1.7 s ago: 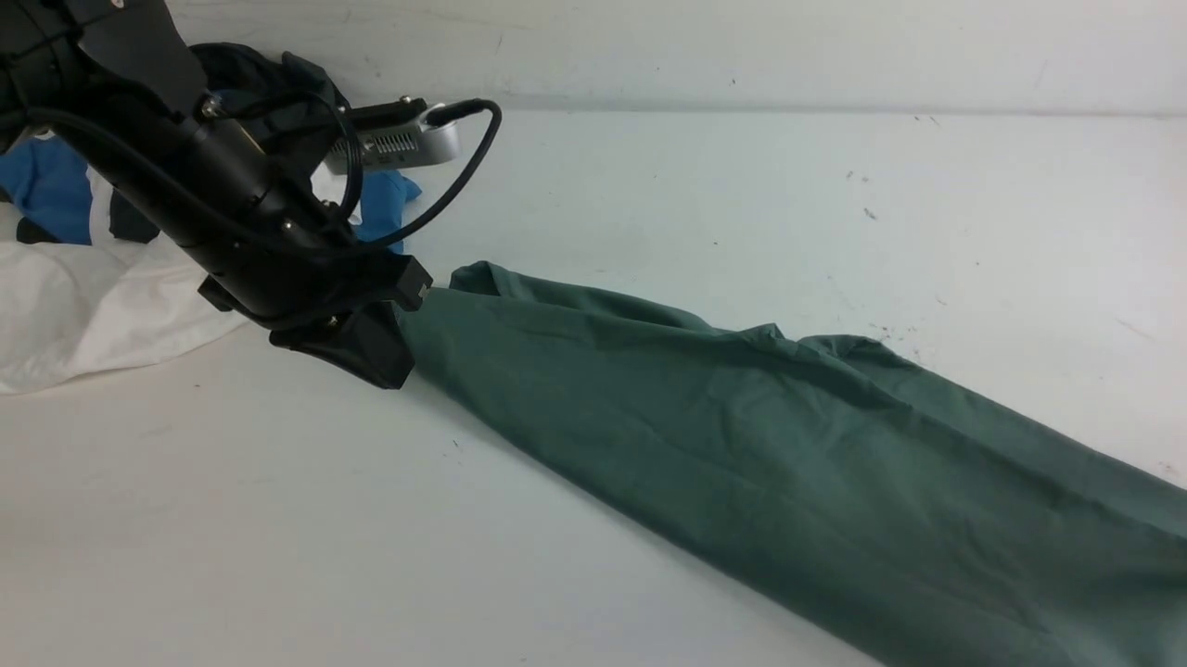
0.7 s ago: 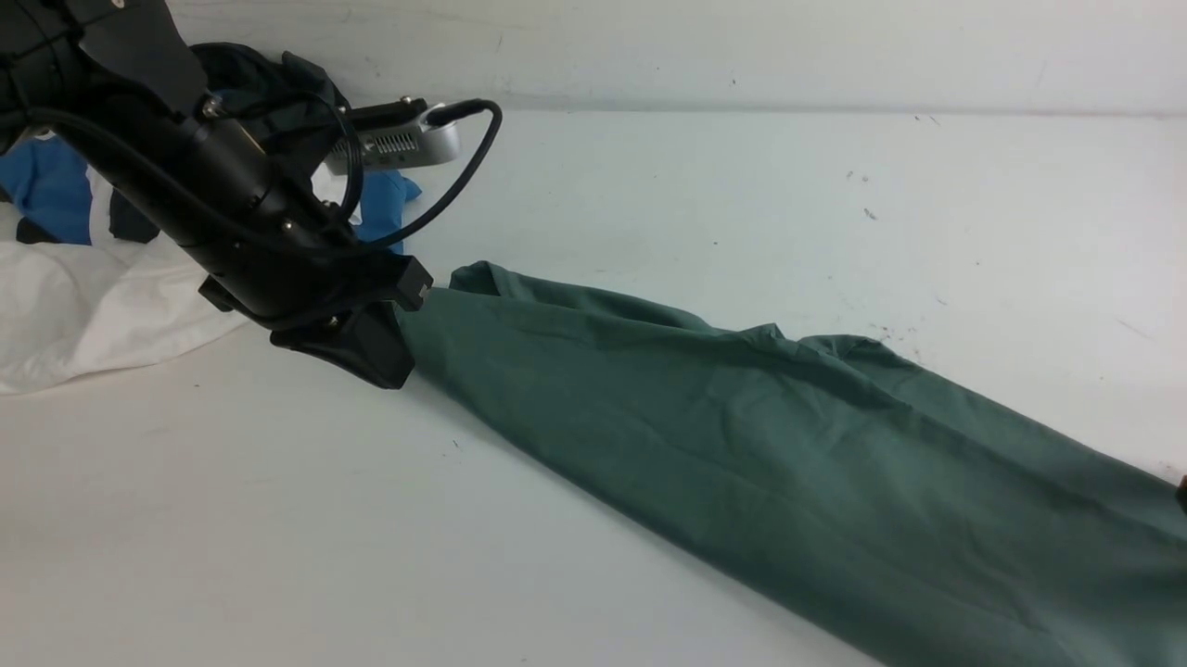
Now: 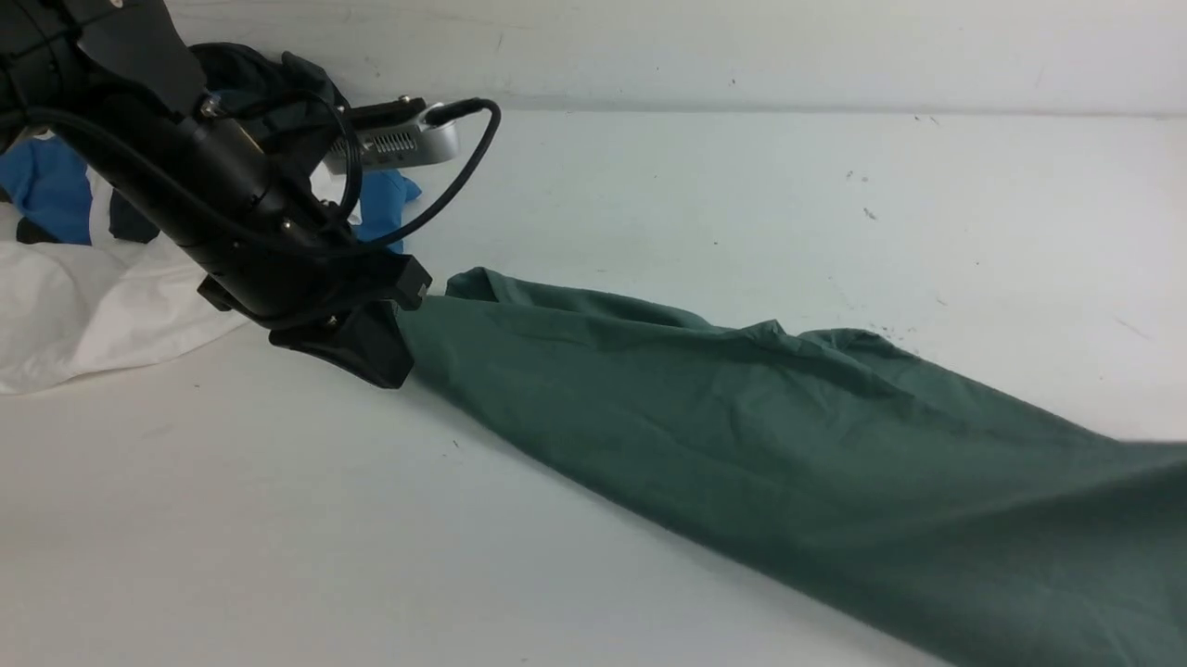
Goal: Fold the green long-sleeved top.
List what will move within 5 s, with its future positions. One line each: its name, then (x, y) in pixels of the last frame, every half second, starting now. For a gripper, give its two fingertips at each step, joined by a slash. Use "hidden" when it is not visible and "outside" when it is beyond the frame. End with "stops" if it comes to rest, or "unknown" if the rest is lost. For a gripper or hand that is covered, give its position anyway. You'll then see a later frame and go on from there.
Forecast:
green long-sleeved top: (879, 478) (896, 468) (913, 458) (924, 452) (924, 452) (920, 454) (806, 487) (747, 503) (724, 507) stops
robot's left gripper: (399, 377)/(399, 377) (400, 377)/(400, 377) (400, 377)/(400, 377) (402, 354)/(408, 354) (444, 391)/(495, 384) (521, 374)/(548, 368) (343, 445)/(344, 444) (200, 492)/(204, 491) (146, 491)/(209, 475) (192, 556)/(260, 541) (174, 562)/(243, 552)

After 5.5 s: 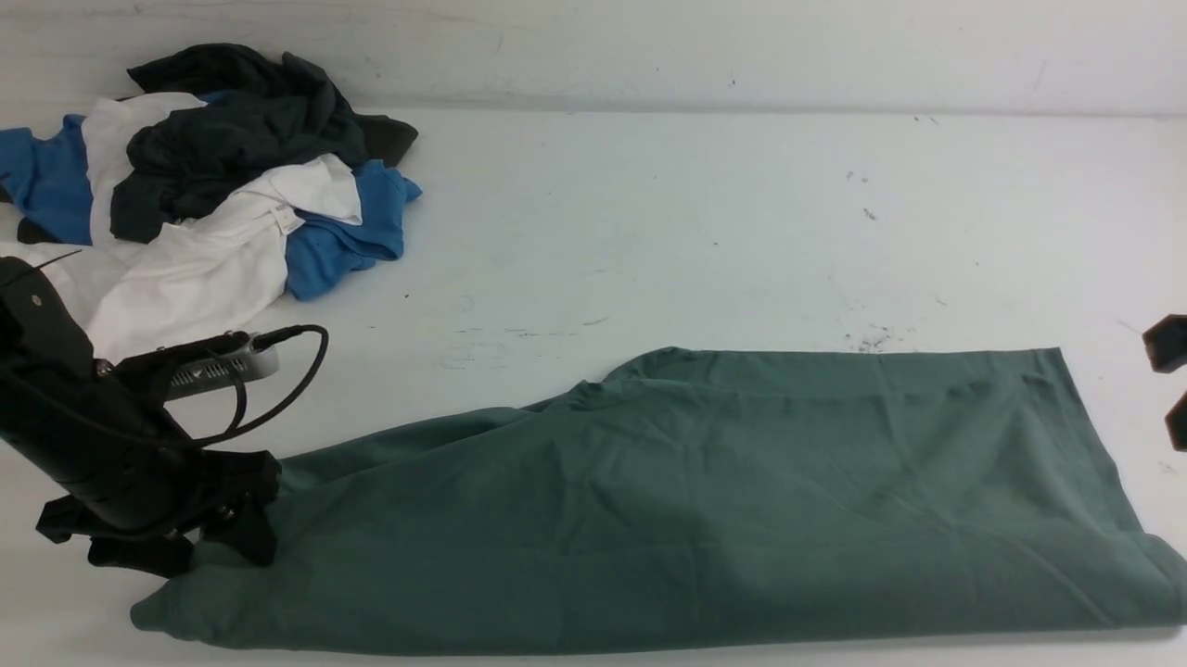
green long-sleeved top: (720, 508) (679, 513) (671, 492) (678, 480) (736, 502) stops
robot's left gripper: (204, 571)/(270, 558) (176, 561)/(180, 559) (119, 371)/(123, 369) (715, 279)/(719, 278) (851, 384)/(903, 379) (680, 147)/(683, 146) (516, 221)/(516, 221) (507, 227)/(507, 227) (506, 233)/(506, 233) stops
robot's right gripper: (1182, 431)/(1183, 431) (1182, 431)/(1182, 431) (1175, 430)/(1175, 430) (1169, 429)/(1169, 429) (1156, 426)/(1156, 426) (996, 423)/(996, 423) (918, 528)/(918, 528) (1025, 479)/(1025, 479) (978, 588)/(979, 588) outside outside

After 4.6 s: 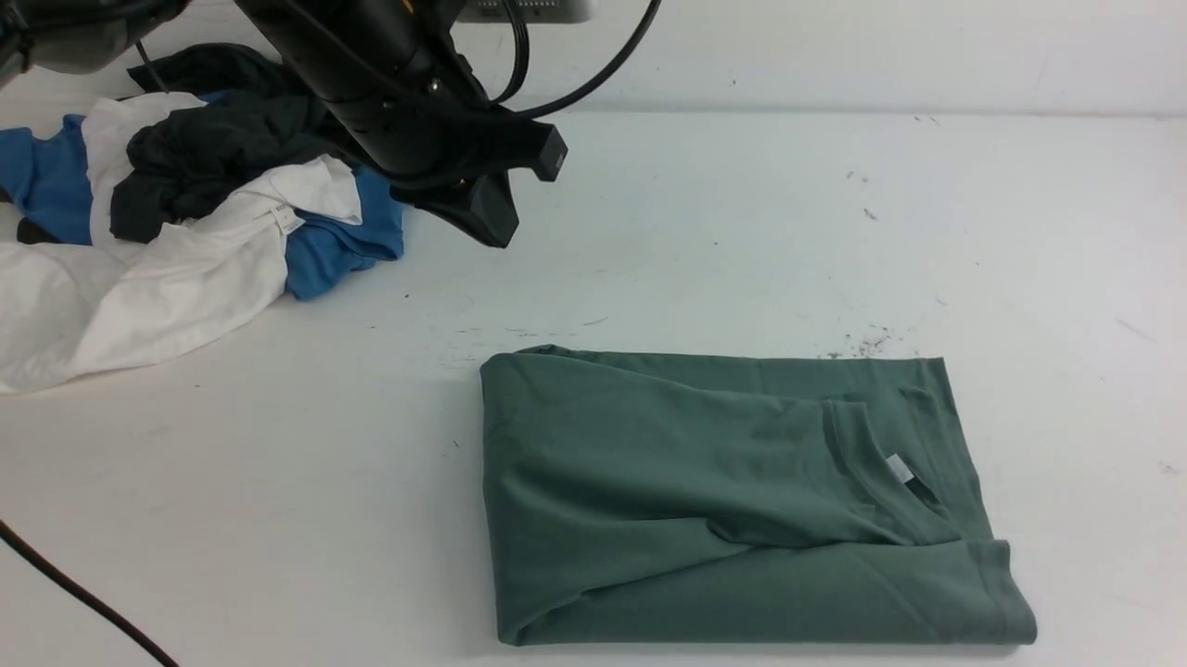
robot's left gripper: (506, 234)/(506, 234) (515, 234)/(515, 234) (515, 234)/(515, 234) (507, 234)/(507, 234) (462, 181)/(462, 181) (129, 436)/(129, 436) (93, 513)/(93, 513) (98, 546)/(98, 546) (39, 583)/(39, 583) outside outside

